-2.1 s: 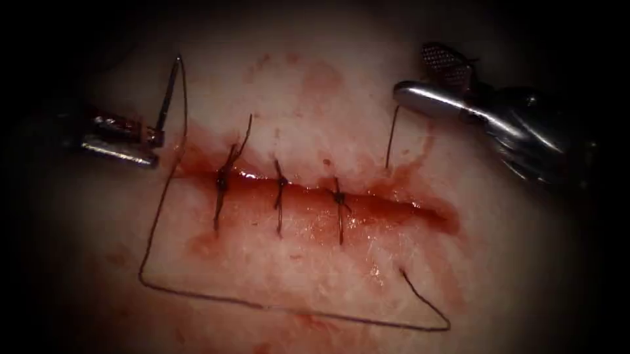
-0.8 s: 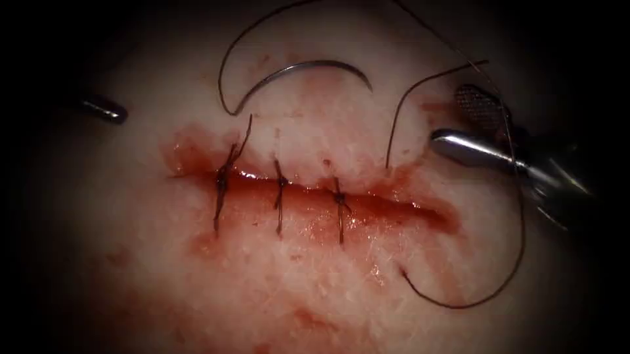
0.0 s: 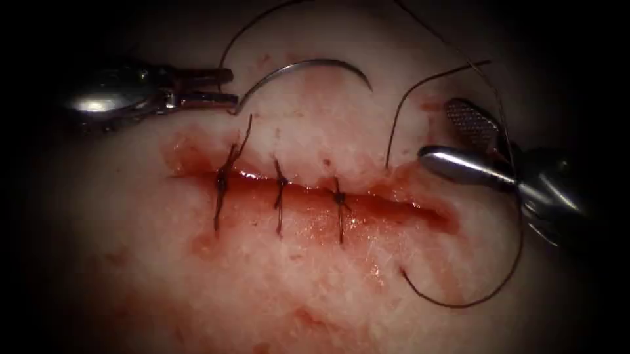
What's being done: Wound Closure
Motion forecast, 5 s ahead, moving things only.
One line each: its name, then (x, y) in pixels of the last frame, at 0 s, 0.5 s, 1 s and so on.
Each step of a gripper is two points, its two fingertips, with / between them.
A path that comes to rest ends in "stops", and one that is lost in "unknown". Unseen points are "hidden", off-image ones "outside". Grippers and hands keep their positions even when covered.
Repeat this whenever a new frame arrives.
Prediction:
curved metal suture needle: (303, 75) (290, 16) (290, 132) (293, 202) (301, 236) (308, 270) (311, 270) (307, 218) (276, 140) (268, 89) (303, 90)
dark suture thread: (413, 128) (413, 123) (408, 162) (418, 214) (413, 216) (407, 217) (408, 216) (418, 211) (394, 208) (380, 207) (386, 208)
left gripper: (232, 75)/(237, 101) (183, 31)/(184, 45) (215, 134)/(216, 147) (282, 215)/(282, 228) (282, 261)/(282, 274) (282, 306)/(282, 320) (274, 293)/(274, 307) (254, 191)/(254, 205) (231, 136)/(229, 154) (233, 92)/(231, 112) (291, 88)/(289, 108)
right gripper: (419, 154)/(449, 103) (385, 177)/(413, 118) (348, 206)/(351, 196) (297, 179)/(300, 165) (306, 168)/(310, 154) (315, 156)/(319, 143) (317, 168)/(322, 157) (311, 215)/(314, 206) (293, 253)/(308, 205) (280, 283)/(302, 211) (265, 303)/(283, 227)

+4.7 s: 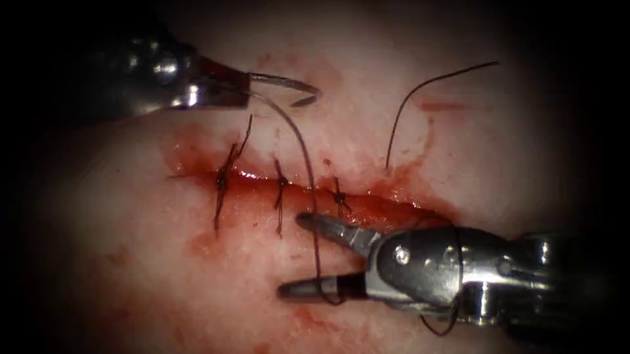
curved metal suture needle: (278, 86) (320, 92) (311, 87) (308, 119) (306, 151) (300, 165) (293, 174) (287, 182) hidden hidden hidden
dark suture thread: (382, 208) (389, 208) (391, 206) (403, 200) (416, 193) (417, 190) (415, 188) (414, 184) (417, 172) (421, 160) (405, 165)
left gripper: (250, 81)/(248, 101) (318, 93)/(317, 112) (325, 124)/(325, 137) (327, 168)/(326, 181) (329, 212)/(328, 226) (327, 228)/(325, 242) (324, 237)/(322, 251) (322, 244)/(320, 259) outside outside outside
right gripper: (278, 291)/(298, 218) (257, 311)/(273, 233) (257, 303)/(270, 210) (325, 238)/(347, 160) (393, 173)/(425, 110) (410, 147)/(446, 94) (415, 130)/(454, 86) (419, 118)/(458, 84) (416, 129)/(442, 106) (414, 140)/(426, 127) (401, 205)/(410, 194)

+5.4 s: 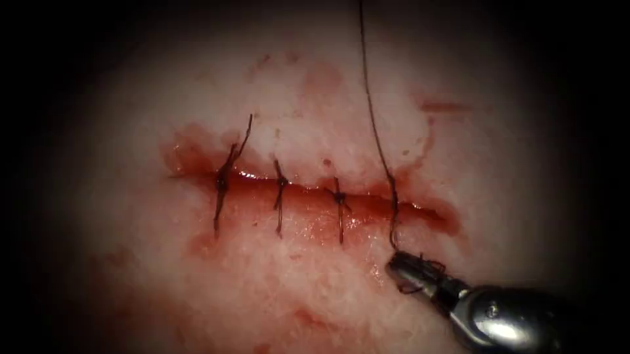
curved metal suture needle: hidden hidden hidden hidden hidden hidden (248, 8) (229, 64) (222, 122) (259, 143) (272, 147)
dark suture thread: (388, 172) (389, 177) (390, 181) (392, 187) (389, 186) (381, 185) (388, 183) (373, 155) (383, 171) (400, 189) (405, 192)
left gripper: outside outside outside outside outside outside outside (246, 111)/(244, 128) (253, 173)/(253, 190) (302, 215)/(301, 230) (338, 201)/(338, 212)
right gripper: (388, 266)/(397, 256) (384, 300)/(392, 290) (380, 334)/(387, 324) outside outside outside (477, 353)/(492, 329) (425, 293)/(453, 225) (350, 215)/(390, 151) (351, 152)/(379, 93) (347, 189)/(350, 126)

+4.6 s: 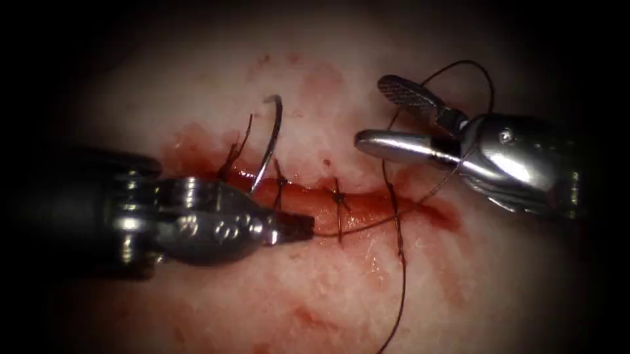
curved metal suture needle: (269, 146) (273, 148) (276, 132) (282, 124) (287, 134) (293, 168) (312, 231) (332, 294) (333, 330) hidden hidden
dark suture thread: (404, 192) (406, 192) (400, 229) (399, 252) (409, 251) (411, 244) (405, 228) (399, 212) (395, 213) (392, 214) (390, 209)
left gripper: (314, 221)/(313, 236) (345, 196)/(345, 206) (345, 196)/(345, 205) (343, 200)/(343, 210) (337, 218)/(336, 229) (332, 231)/(330, 243) outside outside outside outside outside
right gripper: (355, 140)/(380, 82) (345, 202)/(343, 137) (377, 297)/(343, 249) (398, 353)/(346, 327) (392, 353)/(358, 341) (385, 327)/(377, 319) (396, 259)/(390, 249) (408, 192)/(403, 179) (406, 165)/(402, 152) (394, 146)/(391, 133) (380, 132)/(379, 120)

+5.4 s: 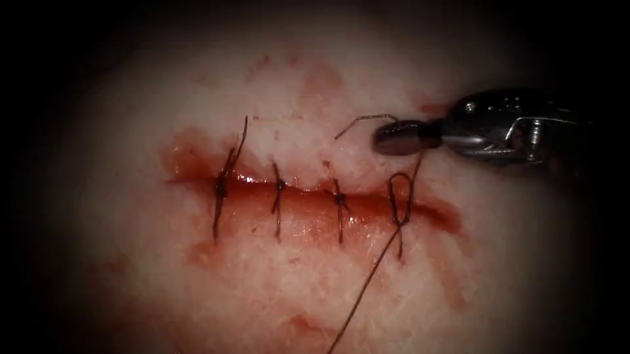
curved metal suture needle: hidden hidden hidden hidden hidden hidden (236, 297) (212, 183) (299, 127) (340, 125) (366, 132)
dark suture thread: (389, 211) (386, 206) (385, 205) (385, 205) (386, 205) (397, 211) (403, 229) (352, 214) (402, 196) (409, 200) (414, 203)
left gripper: outside outside outside outside outside outside outside (152, 289)/(153, 310) (259, 220)/(259, 238) (317, 206)/(316, 221) (350, 218)/(349, 231)
right gripper: (375, 147)/(374, 135) (379, 122)/(379, 110) (375, 115)/(377, 103) (375, 114)/(376, 101) (377, 118)/(380, 98) (389, 144)/(400, 92) (466, 203)/(472, 149) (556, 278)/(551, 241) (489, 210)/(495, 171) (406, 202)/(411, 179) (335, 176)/(358, 136)

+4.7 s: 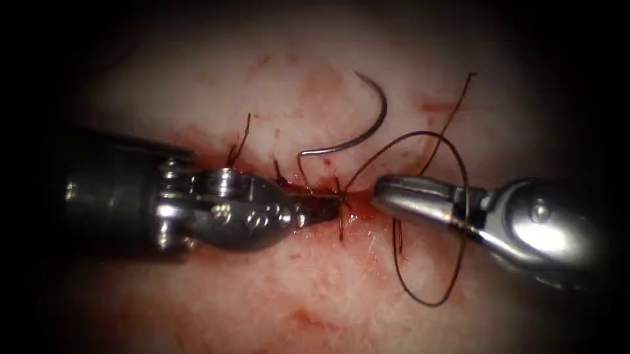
curved metal suture needle: (356, 124) (372, 138) (377, 146) (377, 138) (363, 122) (342, 104) hidden hidden hidden hidden hidden
dark suture thread: (411, 202) (415, 205) (433, 200) (432, 186) (430, 174) (426, 166) (422, 159) (396, 168) (392, 173) (392, 179) (392, 182)
left gripper: (341, 201)/(340, 214) (356, 229)/(355, 243) (357, 235)/(356, 249) (359, 226)/(359, 238) (349, 197)/(349, 209) (332, 161)/(332, 173) outside outside outside outside outside
right gripper: (373, 199)/(377, 183) (310, 160)/(345, 105) (411, 157)/(459, 114) (431, 117)/(475, 92) (429, 95)/(460, 80) (428, 133)/(438, 125) (413, 205)/(422, 195) (388, 258)/(397, 248) (383, 289)/(392, 278) (390, 326)/(399, 315) (388, 336)/(397, 325)

